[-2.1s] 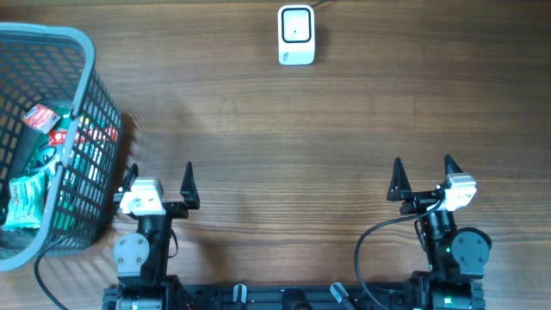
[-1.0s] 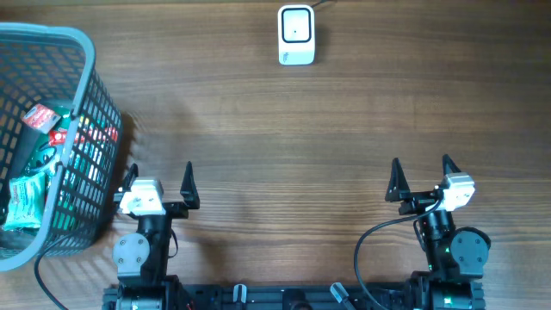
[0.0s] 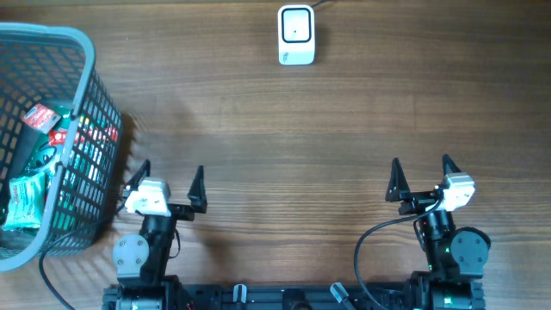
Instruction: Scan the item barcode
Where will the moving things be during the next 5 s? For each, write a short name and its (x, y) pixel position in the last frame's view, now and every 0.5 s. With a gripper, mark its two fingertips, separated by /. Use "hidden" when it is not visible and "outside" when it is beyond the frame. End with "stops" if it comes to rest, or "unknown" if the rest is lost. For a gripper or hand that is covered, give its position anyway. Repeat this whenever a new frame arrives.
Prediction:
robot's left gripper: (151, 162)/(197, 166) (162, 162)/(205, 169) (151, 157)/(198, 166) (153, 127)/(199, 128) (122, 120)/(169, 102) outside (9, 212)/(20, 162) (38, 230)/(49, 184) (58, 241)/(68, 198) (73, 244)/(81, 203) (70, 236)/(76, 210)

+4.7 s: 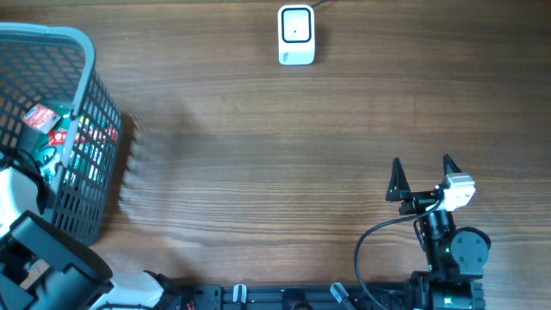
jar with green lid: hidden (7, 183) (65, 107) (226, 93) (277, 117) (291, 139) (301, 155) stops
robot's left gripper: (75, 236)/(80, 210) (27, 214)/(34, 185) (19, 118)/(31, 82) (217, 97)/(248, 85) (272, 121)/(297, 116) (282, 149)/(307, 147) (277, 153)/(318, 156) (211, 87)/(264, 80) outside/(30, 56) outside outside

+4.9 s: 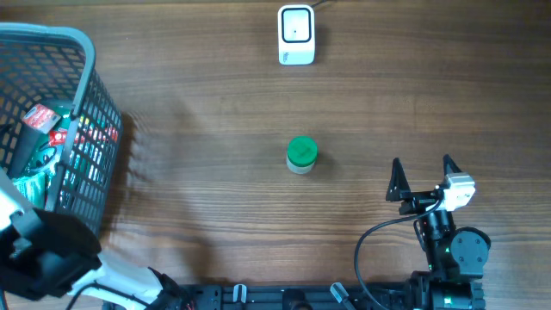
teal wipes packet: (24, 201) (24, 201) hidden hidden hidden (210, 131) (259, 185) stops
robot's left gripper: outside (15, 195)/(16, 154) (33, 198)/(37, 176) (32, 193)/(32, 193) (26, 80)/(26, 80) (238, 132)/(238, 132) (248, 172)/(256, 174) (241, 145)/(283, 156) (141, 71)/(202, 59) outside (33, 171)/outside

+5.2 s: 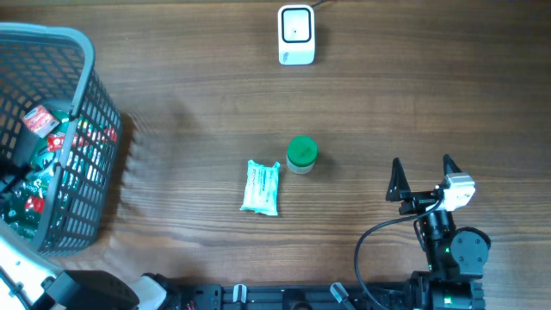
grey plastic basket: (47, 145) (47, 145) (47, 145) (49, 145) (53, 145) (54, 145) (54, 145) (54, 145) (59, 146) stops
robot's left gripper: (28, 167)/outside (67, 173)/(30, 150) (94, 171)/(63, 150) (103, 176)/(75, 156) (107, 180)/(86, 162) (87, 179)/(70, 163) (80, 184)/(63, 158) (89, 163)/(74, 126) (108, 171)/(96, 137) (115, 168)/(108, 148) (114, 172)/(112, 167)

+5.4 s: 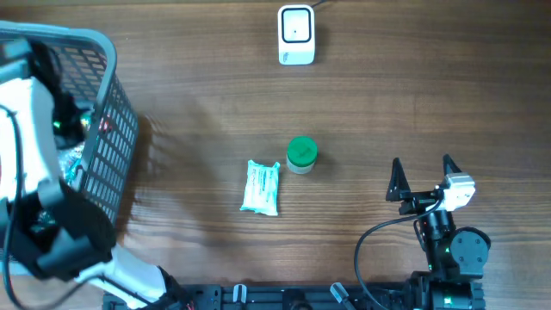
grey plastic basket: (61, 146) (61, 146) (61, 146) (61, 146) (61, 146) (61, 146) (59, 145) (60, 141) (63, 134) stops
small green and white pack: hidden hidden (199, 134) (234, 150) stops
red Nescafe stick sachet: (78, 136) (78, 136) (78, 136) (78, 136) (78, 136) (79, 136) (79, 135) (83, 138) (89, 147) (86, 149) (84, 150)
small pink-red packet: hidden hidden (54, 119) (54, 119) hidden hidden hidden hidden hidden hidden (67, 112)
robot's left gripper: (74, 145)/(72, 137) (52, 119)/(49, 107) (184, 132)/(194, 123) (202, 138)/(223, 126) (179, 118)/(213, 88) (7, 138)/outside (69, 158)/(67, 124) (87, 153)/(88, 138) (88, 166)/(92, 140) (91, 153)/(91, 153) (26, 137)/(24, 131)

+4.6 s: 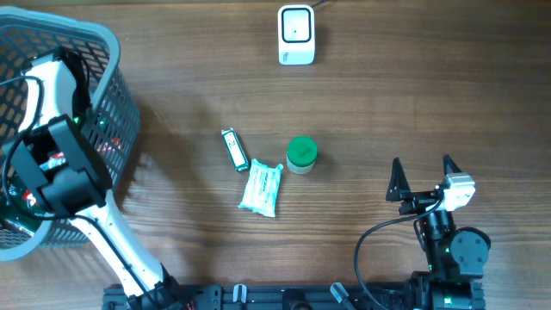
red Nescafe stick sachet: (85, 151) (84, 150) (84, 150) (85, 151) (41, 116) (76, 115) (270, 109) (261, 143) stops
robot's left gripper: (90, 153)/(90, 152) (13, 142)/(5, 108) (63, 162)/(60, 122) (79, 167)/(80, 146) (29, 123)/(29, 123) (60, 108)/(60, 108) (255, 99)/(255, 99) (250, 140)/(253, 132) (113, 85)/(119, 26) outside (21, 125)/(50, 93)

